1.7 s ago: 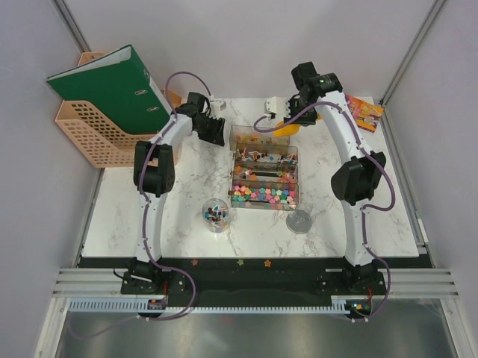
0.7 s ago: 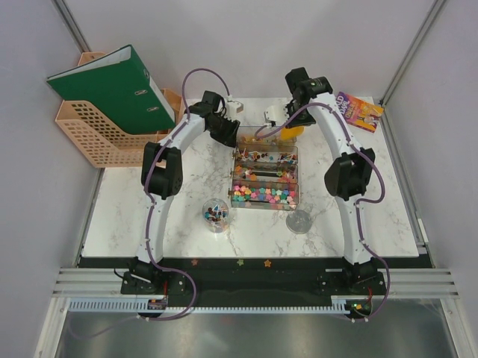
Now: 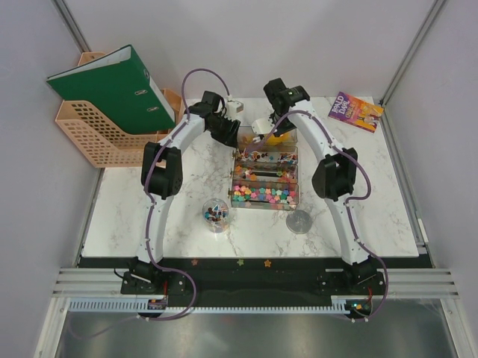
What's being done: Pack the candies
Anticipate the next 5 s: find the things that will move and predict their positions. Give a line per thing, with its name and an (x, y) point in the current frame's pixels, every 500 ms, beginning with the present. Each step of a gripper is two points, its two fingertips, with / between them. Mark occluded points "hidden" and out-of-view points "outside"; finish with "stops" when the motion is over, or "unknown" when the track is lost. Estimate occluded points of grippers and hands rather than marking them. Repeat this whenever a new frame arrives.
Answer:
yellow plastic scoop: (285, 136) (280, 137) (275, 139) (271, 137) (268, 135) (267, 136) (267, 137) (267, 137) (263, 135) (262, 133) (259, 148)
robot's left gripper: (229, 142)/(237, 146) (230, 146)/(237, 150) (230, 146)/(238, 150) (225, 141)/(234, 145) (212, 139)/(221, 143) (210, 145)/(219, 150) (209, 152)/(217, 158) (206, 156)/(214, 163) (200, 163)/(208, 169) (198, 150)/(205, 157) (190, 141)/(203, 151)
robot's right gripper: (296, 127)/(293, 121) (290, 132)/(288, 126) (279, 134)/(277, 128) (281, 135)/(280, 129) (279, 139)/(278, 134) (278, 141)/(278, 136) (281, 144)/(282, 135) (283, 143)/(284, 138) (281, 144)/(281, 140) (282, 138)/(283, 133) (284, 141)/(285, 136)

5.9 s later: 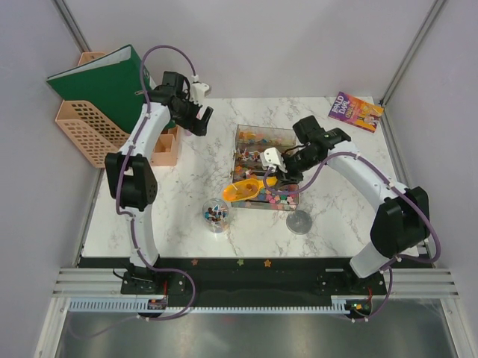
yellow plastic scoop: (249, 188) (244, 194) (238, 195) (235, 198) (234, 199) (232, 200) (242, 186) (283, 141) (331, 126) (330, 141) (329, 145)
robot's left gripper: (187, 123)/(205, 133) (185, 122)/(204, 132) (184, 126)/(203, 136) (181, 123)/(201, 132) (181, 121)/(201, 130) (175, 115)/(197, 123) (174, 116)/(196, 125) (163, 124)/(187, 132) (157, 141)/(181, 146) (170, 151)/(190, 159) (170, 183)/(185, 196)
robot's right gripper: (275, 185)/(273, 179) (270, 186)/(267, 180) (265, 183)/(262, 177) (262, 183)/(258, 177) (262, 181)/(257, 176) (262, 177)/(257, 171) (259, 173)/(254, 167) (309, 143)/(311, 137) (341, 145)/(346, 142) (336, 159)/(341, 158) (329, 169)/(342, 158)

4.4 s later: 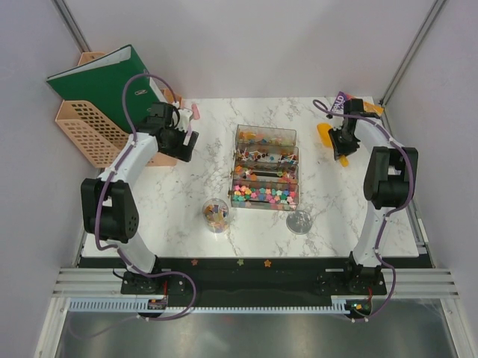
clear round lid: (299, 222) (299, 222) (299, 222) (299, 222) (299, 222) (299, 222) (299, 222) (299, 222) (299, 221) (298, 215) (291, 193)
robot's left gripper: (169, 151)/(189, 158) (170, 178)/(187, 191) (169, 190)/(183, 206) (169, 184)/(183, 199) (170, 183)/(185, 198) (171, 183)/(185, 198) (171, 182)/(186, 196) (171, 180)/(186, 195) (172, 179)/(186, 193) (170, 187)/(183, 203) (174, 201)/(177, 215)
robot's right gripper: (337, 158)/(342, 157) (329, 168)/(344, 160) (315, 221)/(310, 198) (305, 230)/(295, 209) (296, 224)/(290, 203) (304, 234)/(295, 210) (302, 231)/(293, 208) (304, 233)/(294, 211) (305, 233)/(295, 211) (303, 228)/(295, 206) (290, 193)/(287, 169)

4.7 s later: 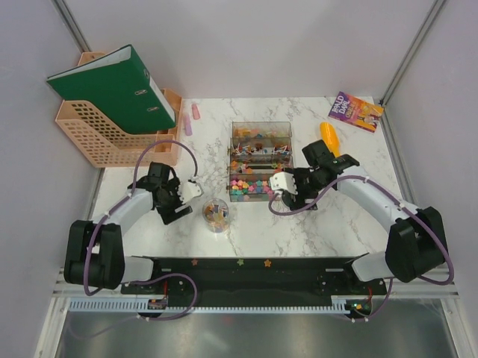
clear round candy jar: (216, 216) (216, 216) (217, 216) (225, 216) (241, 213) (249, 209) (250, 208) stops
clear round lid: (294, 198) (289, 189) (286, 182) (288, 182) (289, 185) (275, 188) (256, 195) (252, 200) stops
robot's left gripper: (166, 199)/(175, 218) (183, 205)/(183, 205) (195, 213)/(195, 213) (209, 219)/(209, 219) (231, 217)/(231, 217) (228, 198)/(228, 209) (201, 199)/(207, 215) (197, 198)/(204, 214) stops
robot's right gripper: (297, 208)/(291, 185) (287, 192)/(284, 168) (290, 194)/(289, 169) (292, 193)/(291, 168) (293, 195)/(292, 170) (281, 200)/(276, 175) (263, 207)/(253, 184) (260, 212)/(248, 191) stops

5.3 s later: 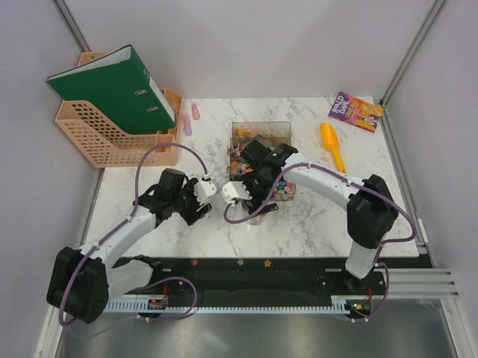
clear round candy jar: (255, 209) (260, 209) (263, 209) (264, 209) (264, 209) (267, 208) (280, 208) (285, 210) (289, 210) (298, 212) (299, 212)
clear round lid: (255, 204) (260, 204) (263, 204) (264, 204) (265, 204) (268, 204) (280, 204) (286, 205) (290, 206) (300, 207) (300, 207)
robot's left gripper: (195, 199)/(204, 215) (195, 199)/(203, 214) (218, 183)/(218, 183) (241, 191)/(241, 191) (258, 197)/(258, 197) (263, 199)/(263, 199) (262, 200)/(262, 200) (243, 210)/(250, 222) (277, 214)/(282, 232) (291, 208)/(295, 227) (302, 209)/(305, 228)
robot's right gripper: (261, 214)/(249, 192) (267, 214)/(256, 191) (270, 215)/(261, 191) (268, 216)/(263, 191) (268, 215)/(265, 190) (269, 214)/(268, 190) (279, 216)/(280, 191) (288, 218)/(290, 193) (295, 218)/(296, 193) (301, 220)/(301, 196) (300, 222)/(302, 198)

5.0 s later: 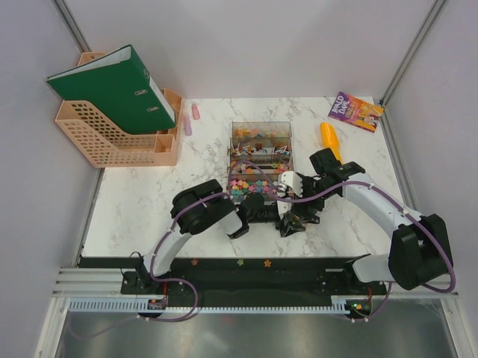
clear round candy jar: (299, 212) (300, 212) (304, 211) (306, 211) stops
clear round lid: (300, 207) (301, 207) (305, 207) (307, 207) stops
robot's right gripper: (300, 222)/(302, 198) (302, 222)/(303, 198) (308, 222)/(309, 198) (318, 226)/(318, 203) (335, 228)/(339, 205) (326, 215)/(323, 192) (319, 216)/(313, 193) (323, 220)/(318, 196) (328, 235)/(324, 209) (321, 218)/(317, 194) (318, 214)/(313, 191)

